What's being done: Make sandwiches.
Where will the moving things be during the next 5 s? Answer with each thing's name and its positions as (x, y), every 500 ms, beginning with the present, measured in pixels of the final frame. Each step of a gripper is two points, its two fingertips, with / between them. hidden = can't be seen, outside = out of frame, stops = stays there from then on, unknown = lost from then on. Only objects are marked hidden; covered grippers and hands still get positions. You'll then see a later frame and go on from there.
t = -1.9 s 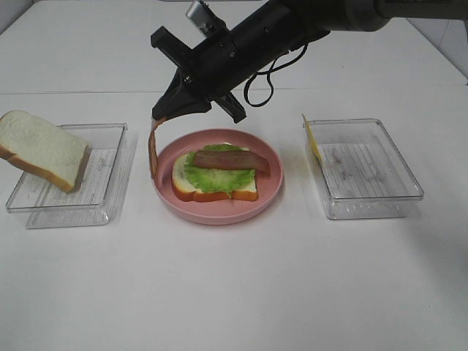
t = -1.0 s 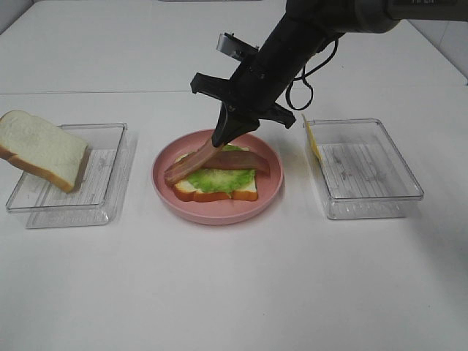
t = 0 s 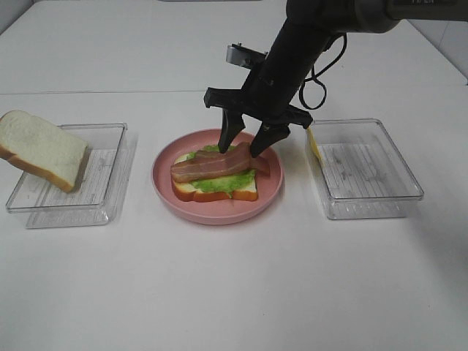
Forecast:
yellow cheese slice: (312, 141) (312, 141) (312, 141) (313, 141) (314, 142) (316, 139) (316, 111) (291, 85) (223, 96) (188, 101) (194, 127)
right gripper: (222, 153)/(253, 157) (232, 122)/(284, 126) (279, 114)/(333, 109) (292, 128)/(338, 126) (301, 138)/(326, 137) (309, 139)/(318, 139) (314, 107)/(318, 109) (292, 80)/(296, 82) (223, 88)/(227, 92) (188, 93)/(191, 98) (196, 119)/(198, 124)

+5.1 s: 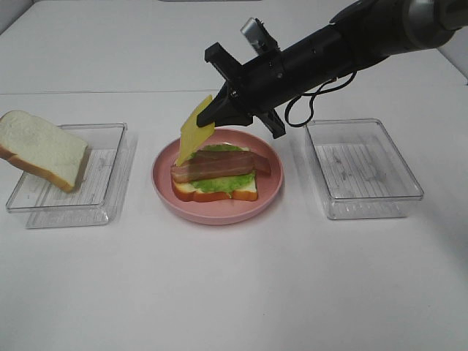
yellow cheese slice: (195, 131) (194, 149) (201, 154) (207, 161) (211, 167) stops
right gripper: (197, 122)/(200, 127) (195, 138)/(197, 144) (203, 146)/(205, 152) (212, 152)/(221, 159) (221, 140)/(260, 151) (284, 120)/(344, 125) (376, 114)/(442, 116) (405, 112)/(462, 115) outside outside outside

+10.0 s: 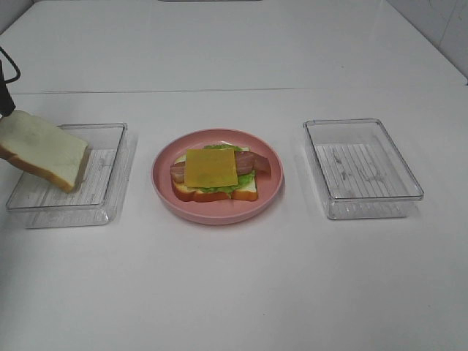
white bread slice: (42, 151) (42, 151) (42, 150) (42, 150) (43, 147) (40, 127) (104, 78) (173, 86) (197, 112) (220, 138) (223, 148)
left gripper: (10, 115)/(0, 130) (37, 128)/(3, 144) (42, 133)/(7, 148) (31, 135)/(19, 145) (28, 134)/(19, 142) (26, 113)/(16, 121) (86, 64)/(75, 72) (155, 71)/(143, 79) (180, 98)/(168, 106) (204, 125)/(193, 133) (210, 134)/(194, 146)

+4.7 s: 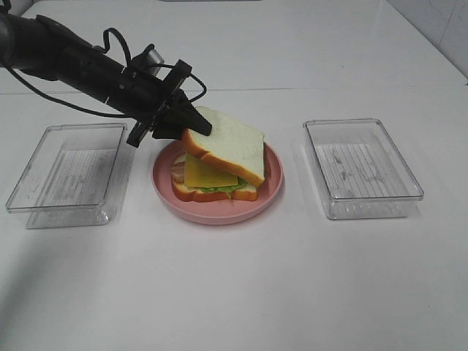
white bread slice: (224, 146) (222, 150) (219, 155) (217, 159) stops
left gripper: (209, 134)/(197, 142) (211, 135)/(191, 149) (212, 136)/(184, 156) (213, 137)/(178, 162) (195, 137)/(154, 159) (120, 104)/(66, 108) outside outside outside outside outside

